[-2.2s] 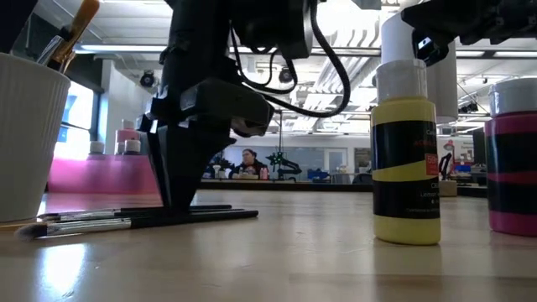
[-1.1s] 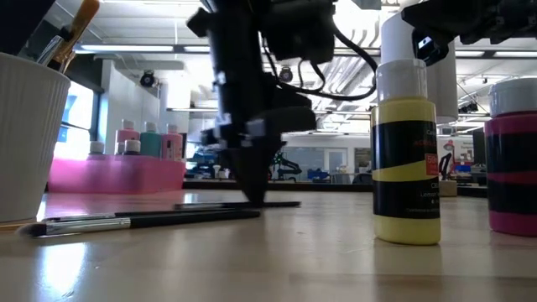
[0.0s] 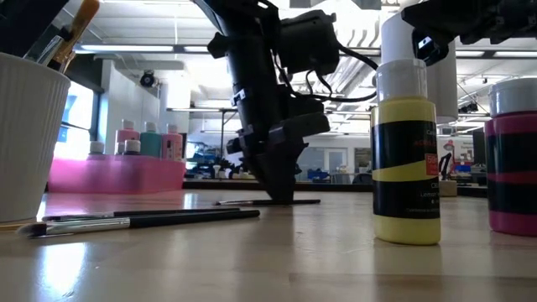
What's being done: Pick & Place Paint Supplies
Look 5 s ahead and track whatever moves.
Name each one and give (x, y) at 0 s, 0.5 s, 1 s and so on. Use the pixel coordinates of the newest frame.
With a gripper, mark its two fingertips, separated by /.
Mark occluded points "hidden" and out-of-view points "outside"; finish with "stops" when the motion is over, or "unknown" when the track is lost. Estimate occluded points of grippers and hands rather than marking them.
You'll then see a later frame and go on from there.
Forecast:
thin black paintbrush: (267, 202) (266, 202) (267, 202) (267, 202) (266, 202) (266, 202) (268, 202) (274, 198) (282, 177) (294, 152) (316, 114)
robot's left gripper: (277, 205)/(285, 207) (229, 196)/(236, 198) (198, 204)/(205, 208) (210, 206)/(217, 211) (217, 208)/(224, 212) (221, 210)/(224, 211) (222, 210)/(222, 211) (222, 207)/(222, 208) (227, 170)/(227, 170) (250, 152)/(250, 152) (279, 114)/(279, 114)
robot's right gripper: (403, 14)/(403, 14) (403, 14)/(403, 14) (403, 16)/(403, 16) (403, 17)/(403, 17) (403, 17)/(403, 17) (403, 17)/(403, 17) (403, 17)/(403, 17) (403, 13)/(403, 13) outside (423, 16)/(423, 17) (400, 35)/(400, 35)

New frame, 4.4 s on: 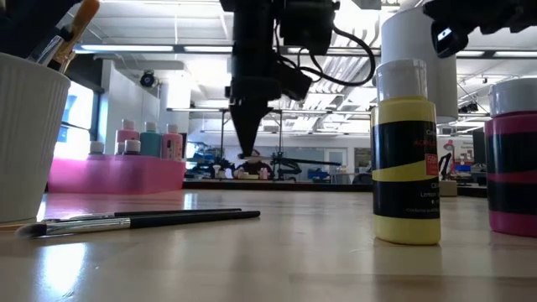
thin black paintbrush: (289, 160) (312, 121) (326, 93) (328, 83) (330, 79) (330, 78) (330, 76) (330, 75) (330, 75) (336, 53) hidden
robot's left gripper: (245, 155)/(245, 155) (274, 125)/(274, 125) (288, 86)/(288, 86) (291, 74)/(291, 74) (296, 70)/(296, 70) (296, 69)/(296, 69) (295, 70)/(297, 64) (293, 70)/(298, 56) (286, 68)/(289, 57) (262, 18)/(264, 10) outside
robot's right gripper: (425, 9)/(425, 9) (410, 28)/(410, 28) (369, 63)/(369, 61) (357, 91)/(356, 74) (353, 95)/(353, 87) (353, 92)/(353, 91) (353, 89)/(353, 88) (353, 90)/(353, 89) (354, 91)/(354, 90) (357, 81)/(357, 80) (382, 7)/(382, 7)

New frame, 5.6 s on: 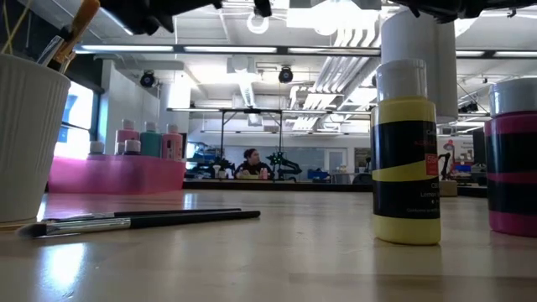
thin black paintbrush: hidden hidden hidden hidden hidden hidden hidden hidden (347, 10) (247, 9) (178, 12)
robot's right gripper: outside outside outside (382, 5)/(382, 6) (382, 5)/(382, 6) (382, 6)/(382, 6) (382, 6)/(382, 6) (384, 3)/(381, 6) outside outside outside

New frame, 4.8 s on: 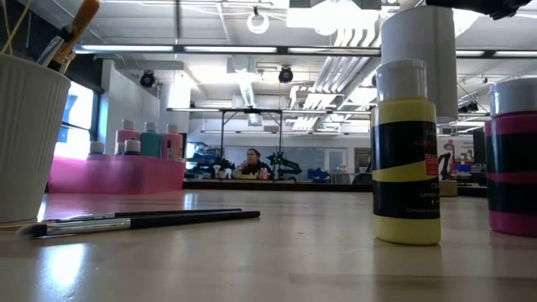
thin black paintbrush: (178, 12) hidden (18, 27) (6, 42) (3, 38) hidden hidden hidden hidden hidden hidden
robot's left gripper: outside outside outside outside (9, 31)/(0, 22) (76, 59)/(72, 48) (107, 7)/outside outside (187, 8)/outside (212, 1)/outside (212, 1)/outside

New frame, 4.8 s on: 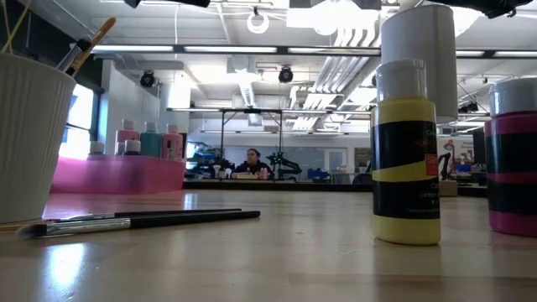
robot's left gripper: (212, 1)/outside (212, 1)/outside (223, 5)/outside outside outside outside outside outside outside outside outside

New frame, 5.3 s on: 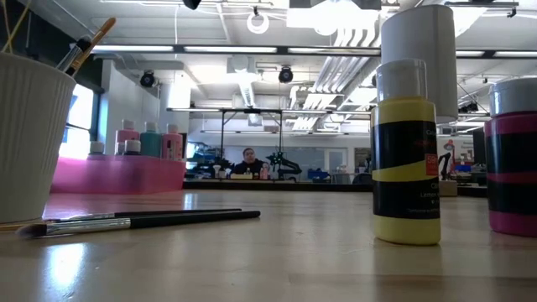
magenta paint bottle: (518, 159) (463, 162) (416, 164) (369, 166) (322, 168) stops
robot's left gripper: outside outside outside outside outside outside (246, 2)/outside (263, 31)/(261, 23) (278, 64)/(278, 57) (288, 53)/(290, 48) (286, 59)/(288, 54)
robot's right gripper: outside (494, 220)/(494, 221) (399, 208)/(399, 208) (348, 196)/(348, 196) (311, 205)/(311, 205) (315, 201)/(315, 201) (355, 176)/(355, 176) (416, 94)/(416, 94) (431, 37)/(431, 37) (425, 10)/(425, 10) (424, 21)/(424, 21)

